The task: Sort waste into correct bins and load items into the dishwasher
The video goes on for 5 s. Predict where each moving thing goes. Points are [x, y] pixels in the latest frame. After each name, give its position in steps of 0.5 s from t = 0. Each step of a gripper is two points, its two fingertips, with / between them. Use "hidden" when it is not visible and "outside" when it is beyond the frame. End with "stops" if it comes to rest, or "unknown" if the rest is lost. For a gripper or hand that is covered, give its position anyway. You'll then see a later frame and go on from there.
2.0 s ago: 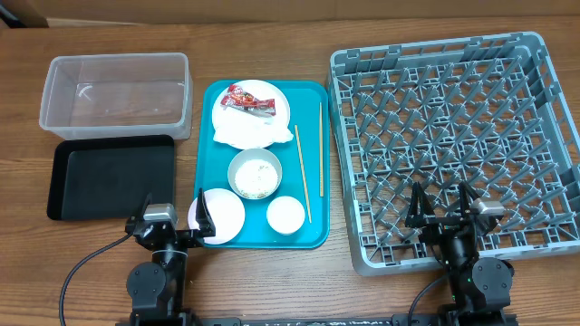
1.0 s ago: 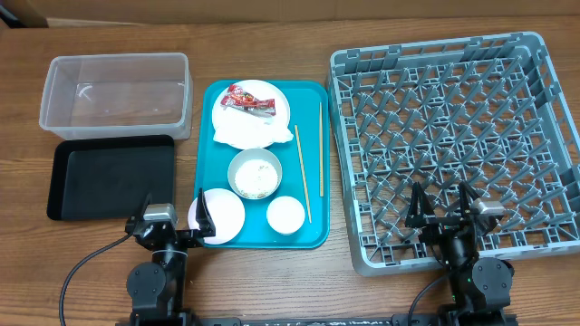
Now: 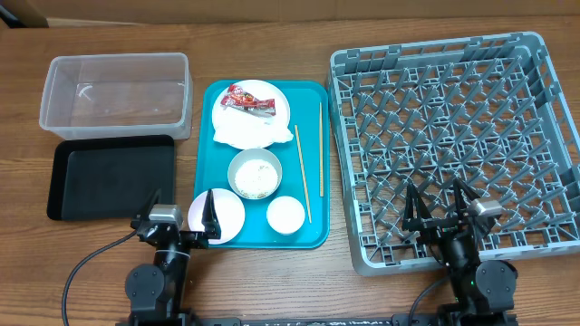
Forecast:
red snack wrapper: [247, 101] [247, 101] [247, 101] [247, 101] [249, 103] [251, 105] hidden hidden [137, 89] [134, 87] [132, 87]
crumpled white napkin: [250, 129] [250, 129] [250, 129] [250, 129] [251, 129] [247, 118] [233, 89] [155, 94] [150, 106] stops
robot's left gripper: [161, 190]/[209, 191] [148, 148]/[202, 151] [186, 65]/[235, 68] [224, 86]/[260, 78] [239, 115]/[273, 96] [254, 113]/[254, 113] [216, 69]/[216, 69] [129, 76]/[131, 74] [124, 100]/[157, 75] [165, 84]/[202, 71] [242, 165]/[276, 167]
robot's right gripper: [411, 186]/[454, 181] [421, 165]/[472, 159] [414, 124]/[466, 123] [395, 123]/[442, 122] [395, 130]/[441, 130] stops

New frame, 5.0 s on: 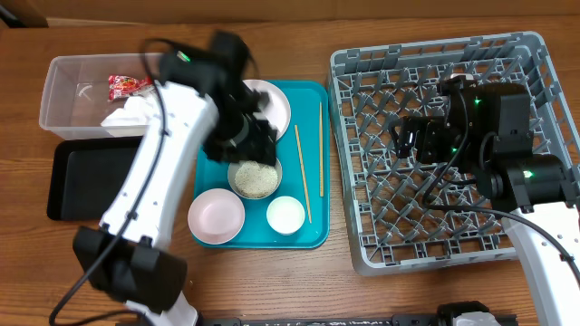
white cup: [285, 215] [285, 215] [292, 196] [301, 172] [290, 135] [287, 130] [285, 126] [285, 125] [293, 122] [350, 127] [387, 192]
robot's left gripper: [242, 165]/[276, 167] [255, 209]/[272, 214] [272, 208]/[272, 208] [286, 175]/[286, 175] [277, 132]/[277, 132] [278, 128]/[278, 128] [278, 126]/[278, 126] [278, 124]/[278, 124] [272, 122]/[275, 115] [202, 115]/[221, 106] [196, 119]/[224, 114]
robot's right gripper: [392, 133]/[438, 132] [392, 133]/[438, 132] [392, 133]/[438, 132] [366, 125]/[401, 123] [319, 122]/[326, 112] [297, 131]/[298, 119] [295, 132]/[296, 122] [294, 135]/[297, 124] [296, 128]/[299, 121] [357, 130]/[375, 139] [393, 200]/[425, 208]

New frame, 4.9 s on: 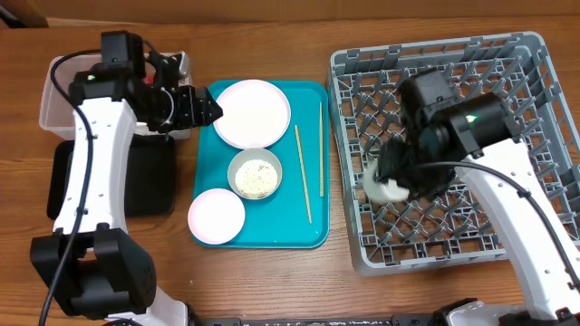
white cup: [385, 182] [392, 230] [384, 244] stops
grey bowl: [255, 174] [255, 174] [255, 174] [254, 173] [253, 168] [251, 164] [224, 155] [137, 160] [109, 151] [99, 148] [107, 142]
white rice: [256, 178] [256, 178] [256, 178] [255, 177] [254, 173] [252, 168] [223, 160] [135, 171] [116, 183] [109, 189] [110, 189]
robot's left gripper: [195, 119]/[222, 112] [200, 121]/[230, 118] [199, 120]/[230, 117] [225, 128]/[251, 128] [275, 164]/[294, 169] [275, 184]/[275, 184] [252, 153]/[252, 153] [156, 158]/[156, 157] [98, 149]/[98, 149] [85, 135]/[85, 135] [83, 132]/[83, 132]
robot's right gripper: [385, 186]/[415, 193] [390, 224]/[422, 233] [372, 217]/[418, 231] [379, 146]/[423, 163] [409, 135]/[452, 158] stops

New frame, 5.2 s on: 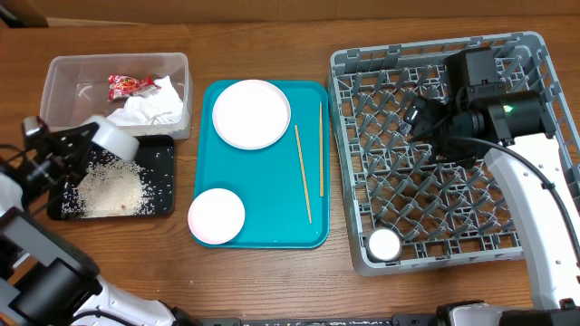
grey bowl: [111, 138] [184, 100] [256, 156] [266, 174] [264, 172] [268, 172] [274, 171] [337, 70] [393, 55] [387, 67] [372, 90]
robot's left gripper: [99, 125]/[99, 125] [201, 90]/[201, 90] [280, 165]/[280, 165] [260, 161]/[283, 167] [158, 90]/[200, 77] [144, 92]/[190, 75] stops
robot's right gripper: [408, 132]/[451, 155] [408, 132]/[451, 153] [408, 132]/[451, 154] [401, 121]/[442, 143] [305, 140]/[338, 145] [294, 177]/[303, 178] [298, 178]/[298, 178] [380, 86]/[381, 86] [421, 69]/[421, 69] [405, 80]/[405, 80] [375, 96]/[391, 93]

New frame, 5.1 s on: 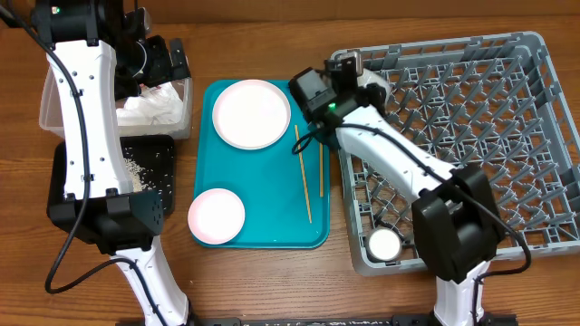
grey bowl: [370, 93] [363, 108] [362, 111] [362, 111] hidden [362, 111] stops
small pink bowl: [217, 216] [217, 216] [218, 214] [244, 190] [317, 135] [397, 113] [398, 129] [394, 138] [382, 153] [374, 171] [374, 182]
robot's right gripper: [370, 100]/[389, 96] [316, 110]/[349, 105] [233, 196]/[260, 190] [261, 205]/[261, 204] [373, 133]/[373, 133] [434, 133]/[435, 133] [424, 138]/[425, 139] [423, 148]/[423, 148] [388, 165]/[407, 165] [319, 144]/[356, 145] [280, 122]/[296, 126]

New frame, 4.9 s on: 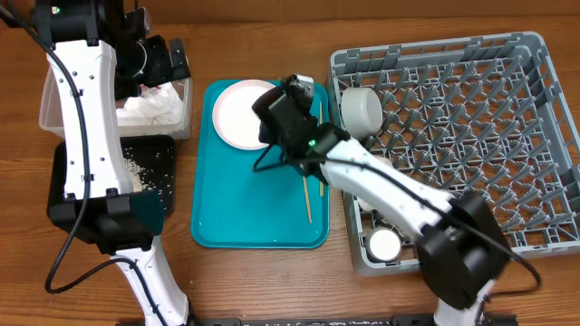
pale pink plate: [251, 114] [246, 123] [241, 131] [321, 90] [422, 36] [439, 38] [426, 62] [414, 77] [411, 82] stops
robot's right gripper: [277, 119]/[294, 123] [277, 135]/[290, 141] [283, 148]/[283, 148] [303, 104]/[303, 104] [464, 44]/[464, 44] [476, 57]/[476, 57] [456, 74]/[456, 74] [414, 85]/[452, 83] [310, 78]/[342, 73] [298, 162]/[317, 155] [313, 171]/[315, 170]

